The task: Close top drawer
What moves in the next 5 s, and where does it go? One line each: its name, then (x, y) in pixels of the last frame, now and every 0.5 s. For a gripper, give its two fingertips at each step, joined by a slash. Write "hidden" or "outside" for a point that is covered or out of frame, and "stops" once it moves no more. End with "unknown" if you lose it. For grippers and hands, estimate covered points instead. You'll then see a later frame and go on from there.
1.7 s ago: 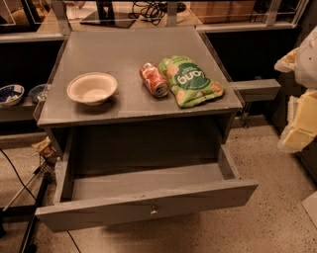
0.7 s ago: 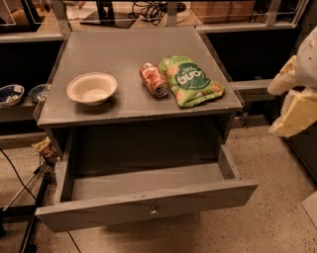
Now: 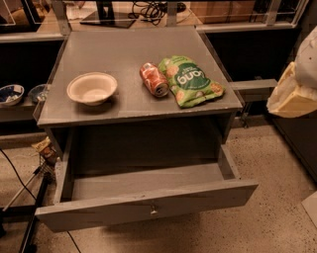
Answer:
robot gripper with yellow fingers: (268, 104)/(269, 109) (257, 118)/(258, 123) (245, 131)/(246, 136) (235, 143)/(236, 148) (230, 152)/(230, 157) (223, 172)/(224, 177) (216, 186)/(216, 191) (210, 197)/(210, 202) (204, 209)/(204, 213) (196, 213)/(196, 218) (193, 215)/(193, 221)

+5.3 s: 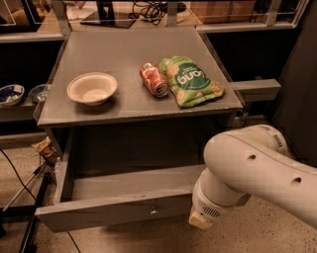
gray wooden top drawer: (147, 172) (147, 172) (147, 172) (147, 172) (147, 172) (145, 159) stops
robot gripper with yellow fingers: (192, 217)/(192, 222) (183, 214)/(183, 219) (181, 213)/(181, 218) (181, 210)/(180, 224) (185, 198)/(178, 242) (186, 186)/(179, 247) (184, 197)/(179, 239) (182, 208)/(180, 225) (181, 212)/(181, 217) (179, 206)/(179, 211) (178, 200)/(178, 205)

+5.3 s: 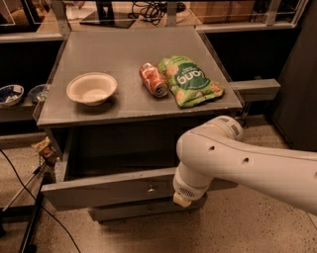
gray wooden top drawer: (145, 159) (145, 159) (145, 159) (145, 159) (145, 159) (145, 159) (144, 154) (143, 149) stops
robot gripper with yellow fingers: (177, 196)/(177, 201) (176, 192)/(175, 197) (172, 190)/(171, 195) (168, 195)/(167, 200) (166, 197)/(166, 202) (167, 193)/(166, 207) (170, 180)/(165, 221) (170, 175)/(165, 225) (168, 189)/(166, 211) (164, 190)/(162, 203) (159, 190)/(158, 195)

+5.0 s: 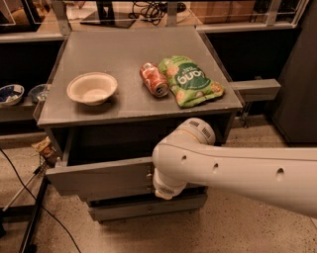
gray wooden top drawer: (143, 149) (143, 149) (143, 149) (143, 149) (143, 149) (143, 149) (142, 144) (141, 138) stops
robot gripper with yellow fingers: (159, 190)/(158, 195) (162, 186)/(161, 190) (159, 182)/(158, 186) (157, 180)/(157, 184) (158, 180)/(157, 184) (159, 171)/(156, 195) (160, 162)/(155, 204) (160, 158)/(155, 207) (158, 172)/(157, 193) (158, 171)/(157, 179) (158, 166)/(157, 170)

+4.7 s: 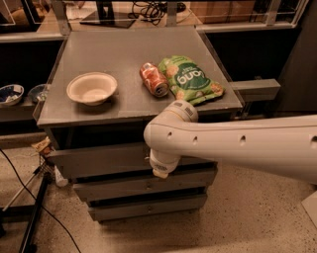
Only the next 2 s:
robot gripper with yellow fingers: (158, 170)/(157, 174) (158, 164)/(157, 168) (158, 160)/(158, 169) (159, 157)/(158, 174) (159, 154)/(158, 179)

